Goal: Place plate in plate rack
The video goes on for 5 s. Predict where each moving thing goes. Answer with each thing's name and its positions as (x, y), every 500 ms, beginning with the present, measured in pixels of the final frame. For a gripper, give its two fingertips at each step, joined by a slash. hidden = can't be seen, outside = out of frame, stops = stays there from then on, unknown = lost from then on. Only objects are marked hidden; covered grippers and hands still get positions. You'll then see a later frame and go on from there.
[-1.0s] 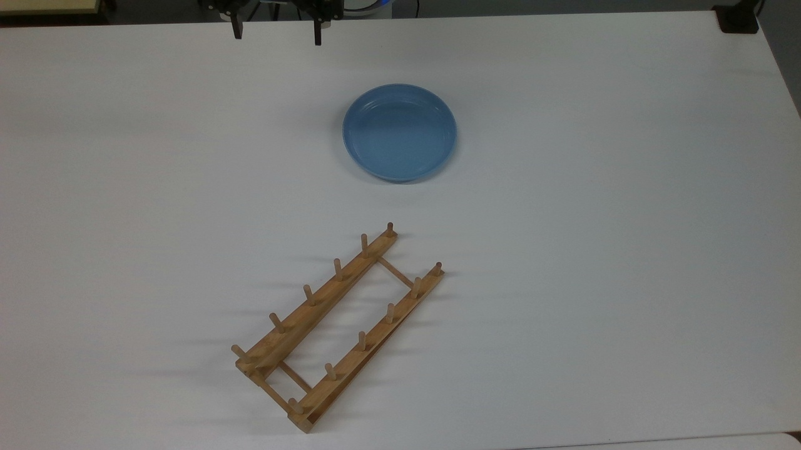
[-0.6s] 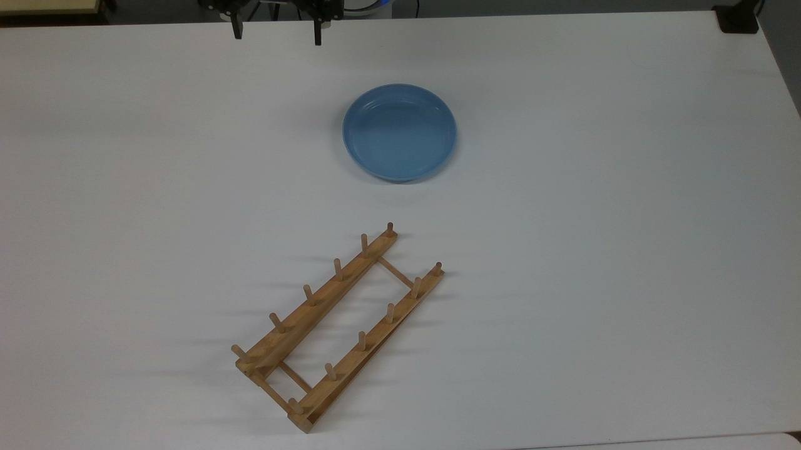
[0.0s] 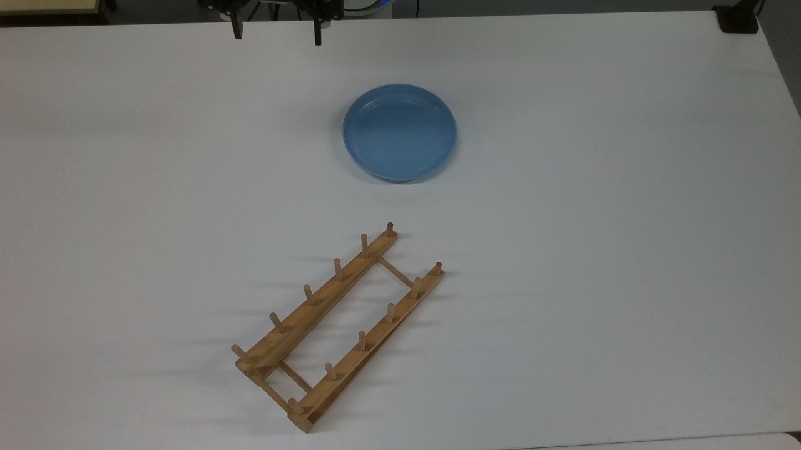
blue plate: (399, 132) (399, 132) (399, 132) (399, 132) (399, 132) (400, 132) (398, 134) (394, 143) (349, 195) (331, 253) (354, 282)
black two-finger gripper: (238, 37)/(318, 44) (239, 40)/(318, 45) (245, 68)/(318, 58) (270, 123)/(329, 104) (303, 142)/(348, 129) (340, 146)/(360, 140) (342, 144)/(352, 141) (329, 154)/(337, 152) (265, 174)/(275, 174) (243, 213)/(254, 215) (276, 242)/(286, 239)

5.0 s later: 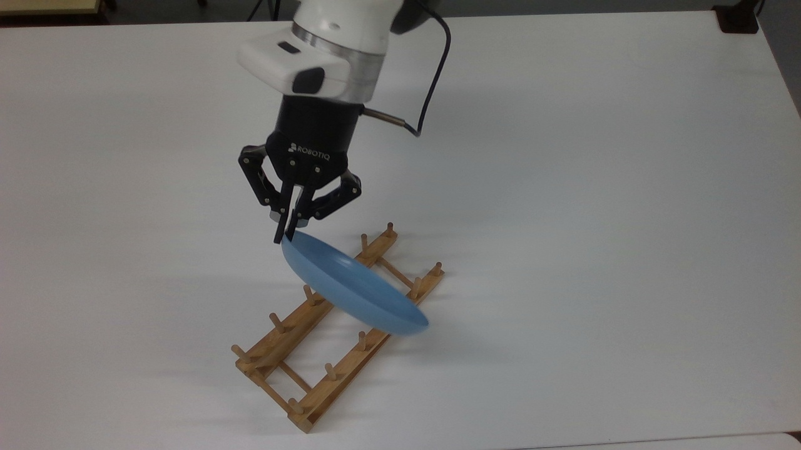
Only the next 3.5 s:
blue plate: (354, 283) (350, 290) (333, 291) (327, 290) (335, 292) (341, 294) stops
black two-finger gripper: (277, 243)/(287, 240) (274, 248)/(286, 246) (259, 248)/(271, 246) (255, 250)/(268, 247) (273, 251)/(290, 253) (268, 238)/(321, 253) (270, 189)/(349, 208) (282, 101)/(361, 112)

